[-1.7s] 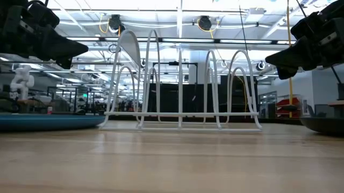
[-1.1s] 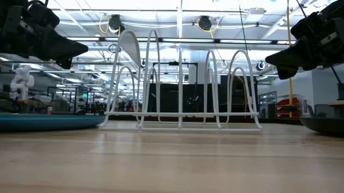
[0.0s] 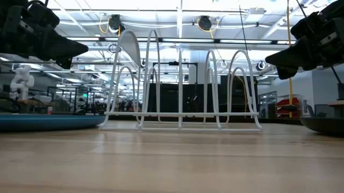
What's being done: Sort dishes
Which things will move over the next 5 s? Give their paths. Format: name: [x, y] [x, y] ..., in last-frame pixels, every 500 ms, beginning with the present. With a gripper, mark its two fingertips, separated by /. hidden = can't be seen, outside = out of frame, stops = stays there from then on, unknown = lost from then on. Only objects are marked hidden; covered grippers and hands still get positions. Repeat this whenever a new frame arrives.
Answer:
robot's left gripper: [87, 52]/[86, 51] [91, 36]/[90, 35] [93, 43]/[92, 42] [95, 47]/[94, 44] [90, 71]/[87, 70] [88, 97]/[84, 96] [81, 111]/[76, 109] [78, 121]/[72, 118] [83, 121]/[77, 118] [78, 124]/[73, 122] [70, 122]/[69, 121]

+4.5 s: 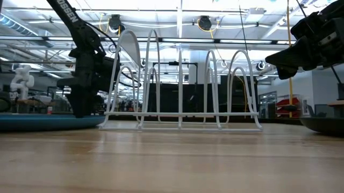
blue plate: [44, 122] [45, 123] [55, 107] [73, 73] [101, 44] [131, 18] [160, 1] [188, 1] [215, 1] hidden hidden
robot's left gripper: [78, 124]/[73, 122] [70, 122]/[69, 121] [82, 92]/[81, 92] [86, 51]/[86, 51] [84, 21]/[84, 21] outside outside outside outside outside outside

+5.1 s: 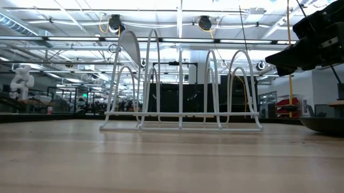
blue plate: hidden hidden [195, 1] [197, 0] [199, 0] hidden hidden hidden [201, 6] [191, 12] [182, 39]
robot's right gripper: [265, 59]/[265, 59] [265, 59]/[265, 59] [265, 27]/[265, 27] outside outside outside outside outside outside outside [196, 3]/[196, 3]

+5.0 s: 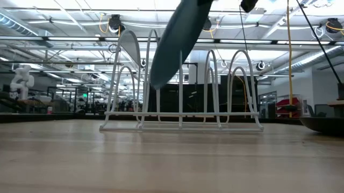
blue plate: [182, 39] [173, 66] [169, 75] stops
robot's left gripper: outside outside outside outside outside outside outside [51, 54]/[38, 48] [18, 79]/outside outside outside
robot's right gripper: [196, 3]/[196, 3] [182, 30]/[182, 29] [177, 40]/[176, 39] [181, 43]/[173, 35] [190, 38]/[178, 26] [209, 12]/outside outside outside outside stops

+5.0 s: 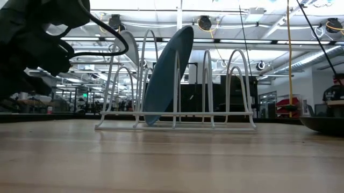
green plate: hidden hidden hidden hidden [21, 3] hidden [124, 2] [143, 3] [151, 4] [162, 4] [175, 2]

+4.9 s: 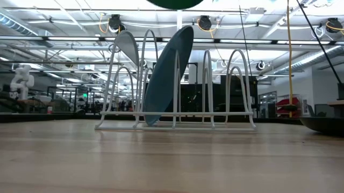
blue plate: [169, 76] [169, 76] [169, 76] [169, 76] [167, 76] [170, 73] [173, 72] stops
green plate: [175, 2] hidden [177, 4] [169, 5] [156, 9] [152, 28] [144, 44] [141, 61] [145, 75] stops
robot's right gripper: outside outside outside outside outside outside [150, 4]/[149, 1] [153, 5]/outside [164, 9]/outside outside outside

